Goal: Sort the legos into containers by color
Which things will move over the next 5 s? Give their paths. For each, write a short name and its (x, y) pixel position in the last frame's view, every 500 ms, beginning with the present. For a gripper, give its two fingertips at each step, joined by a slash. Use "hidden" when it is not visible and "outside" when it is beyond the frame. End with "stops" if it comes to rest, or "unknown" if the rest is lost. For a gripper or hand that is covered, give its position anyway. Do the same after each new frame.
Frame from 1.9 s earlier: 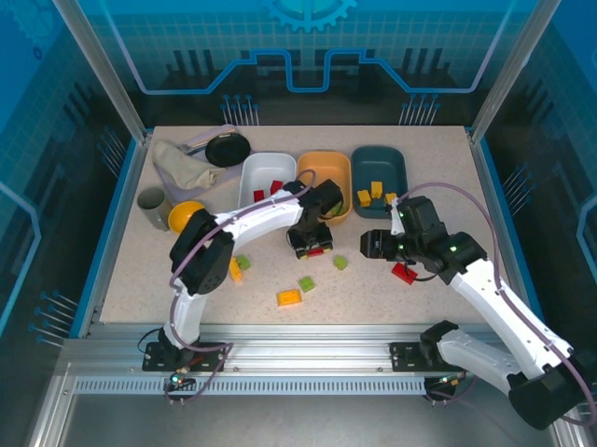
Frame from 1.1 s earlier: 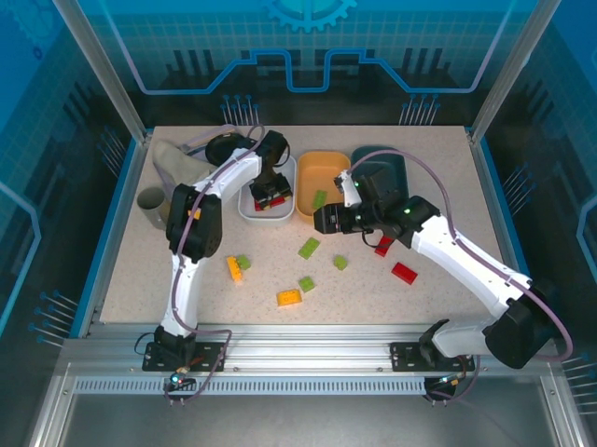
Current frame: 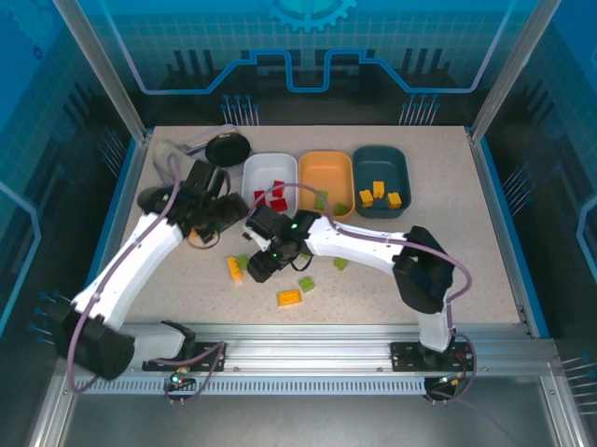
small green lego brick: (243, 263) hidden hidden hidden hidden (330, 185) stops
robot's left gripper: (219, 229)/(243, 213) (187, 265)/(209, 246) (183, 271)/(206, 252) (195, 266)/(218, 247) (247, 234)/(269, 219) (265, 219)/(286, 205) (251, 227)/(273, 213) (194, 261)/(217, 245) (170, 288)/(194, 271) (169, 293)/(195, 278) (171, 292)/(196, 279)
robot's right gripper: (258, 273)/(275, 258) (248, 278)/(263, 263) (238, 268)/(253, 256) (256, 258)/(262, 254) (321, 178)/(328, 178) (325, 184)/(335, 185) (318, 171)/(334, 171) (256, 227)/(276, 224) (222, 265)/(245, 262) (218, 266)/(238, 265) (230, 264)/(237, 263)

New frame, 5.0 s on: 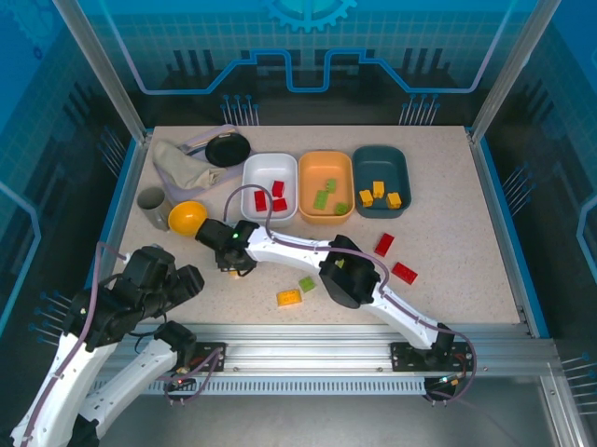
long yellow lego brick: (233, 264) hidden hidden hidden (368, 179) hidden hidden (368, 179) (368, 179) hidden hidden
robot's left gripper: (171, 292)/(196, 279) (201, 280)/(223, 267) (267, 238)/(289, 228) (302, 207)/(323, 197) (309, 211)/(330, 202) (347, 217)/(369, 214) (364, 238)/(390, 241) (370, 246)/(393, 251) (372, 248)/(383, 252) (364, 234)/(374, 236) (284, 184)/(294, 181)
robot's right gripper: (230, 263)/(237, 263) (255, 233)/(263, 233) (361, 181)/(368, 182) (368, 172)/(375, 173) (362, 174)/(376, 177) (392, 176)/(410, 181) (406, 245)/(431, 253) (404, 256)/(427, 263) (406, 260)/(428, 267) (399, 255)/(420, 261) (349, 247)/(368, 247)

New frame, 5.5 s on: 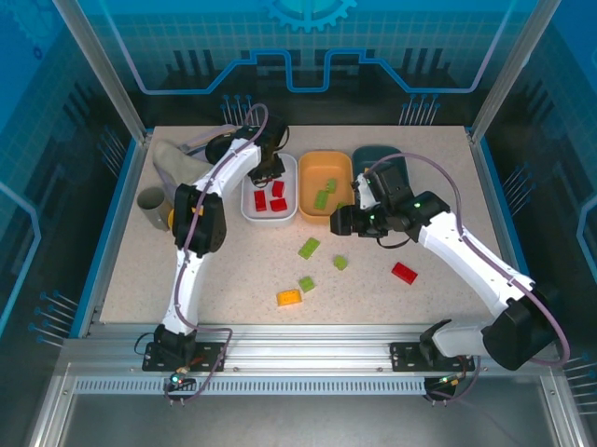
small green lego brick: (340, 263) (340, 263) (340, 263) (340, 263) (340, 263) hidden hidden (311, 191) stops
robot's left gripper: (261, 180)/(270, 177) (256, 185)/(270, 182) (255, 171)/(276, 163) (257, 252)/(280, 241) (252, 259)/(275, 247) (254, 237)/(278, 225) (251, 237)/(275, 224) (248, 240)/(273, 227) (251, 239)/(275, 229) (323, 244)/(345, 234) (380, 272)/(398, 258)
robot's right gripper: (333, 226)/(353, 228) (337, 224)/(357, 227) (345, 235)/(364, 232) (335, 264)/(352, 255) (337, 265)/(342, 262) (324, 203)/(330, 202) (309, 186)/(314, 187) (306, 185)/(320, 187) (330, 185)/(346, 184) (376, 228)/(395, 228) (397, 236)/(416, 237)

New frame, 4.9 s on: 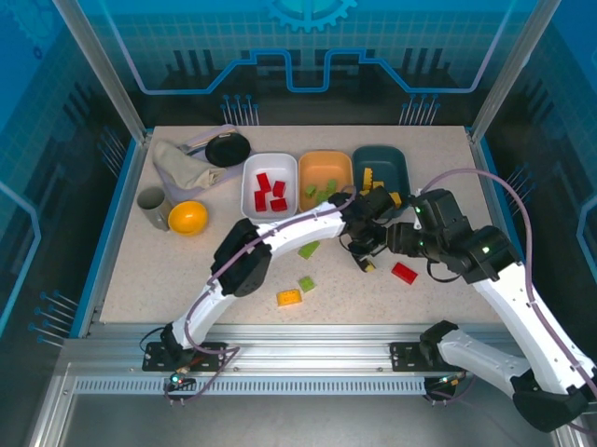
red lego brick: (404, 273) (404, 273) (404, 272) (403, 271) (363, 232) (295, 180) (268, 173) (279, 170) (281, 177) stops
robot's left gripper: (373, 268)/(392, 254) (394, 279)/(409, 262) (396, 283)/(406, 268) (400, 277)/(405, 269) (360, 233)/(366, 225) (274, 180)/(283, 174) (263, 169)/(270, 163) (274, 172)/(280, 165) (273, 183)/(284, 169) (259, 165)/(276, 145) (198, 245)/(221, 222)
robot's right gripper: (394, 236)/(413, 236) (404, 243)/(424, 244) (406, 247)/(425, 248) (407, 248)/(426, 250) (395, 243)/(413, 243) (347, 230)/(363, 228) (328, 215)/(345, 213) (315, 196)/(330, 194) (316, 198)/(333, 196) (311, 222)/(329, 216) (290, 312)/(298, 280)

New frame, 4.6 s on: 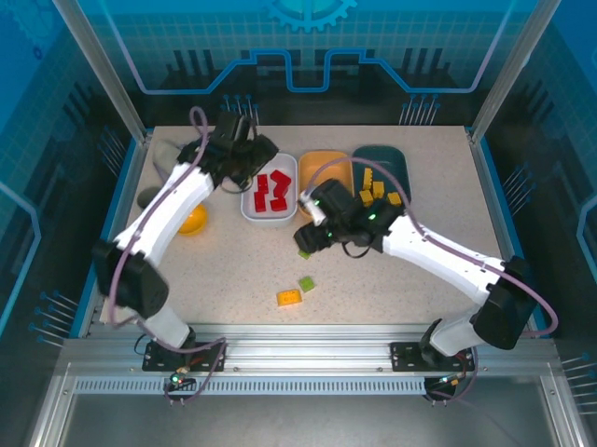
wide yellow lego brick: (289, 297) (289, 297) (289, 297) hidden hidden (376, 170) (392, 173) (392, 179) stops
robot's left gripper: (251, 174)/(270, 154) (189, 257)/(214, 232) (181, 272)/(207, 246) (184, 270)/(209, 244) (215, 257)/(239, 234) (277, 217)/(303, 201) (304, 190)/(330, 177) (299, 198)/(326, 185) (243, 237)/(275, 225) (224, 252)/(255, 238) (221, 252)/(253, 239)
robot's right gripper: (301, 239)/(319, 227) (292, 316)/(298, 283) (285, 308)/(289, 280) (290, 301)/(293, 286) (302, 237)/(309, 229) (372, 169)/(383, 168) (386, 172)/(398, 170) (373, 167)/(392, 166) (307, 228)/(331, 225) (299, 245)/(324, 248) (301, 250)/(319, 253)

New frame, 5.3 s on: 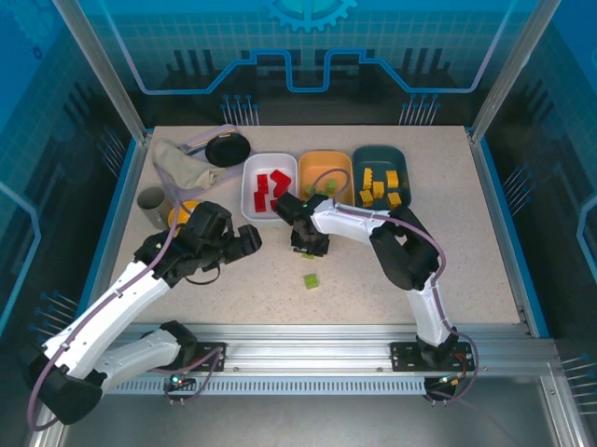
long green lego brick: (309, 249) (315, 247) hidden (317, 181) stops
small green lego brick: (311, 280) (311, 280) (311, 280) (311, 280) (311, 280) (311, 280) (311, 280) (312, 280) hidden hidden (340, 199)
robot's left gripper: (223, 253)/(254, 240) (235, 251)/(265, 238) (267, 215)/(293, 199) (273, 207)/(298, 190) (267, 204)/(293, 187) (234, 241)/(262, 227) (226, 259)/(254, 246) (225, 260)/(253, 247) (235, 239)/(263, 226) (253, 203)/(281, 190) (253, 203)/(282, 190)
robot's right gripper: (306, 250)/(315, 252) (313, 238)/(322, 239) (323, 177)/(331, 177) (315, 176)/(324, 176) (311, 172)/(330, 173) (294, 254)/(319, 243) (298, 287)/(320, 278) (307, 284)/(318, 280) (307, 223)/(317, 219) (330, 200)/(339, 197) (335, 200)/(344, 197)

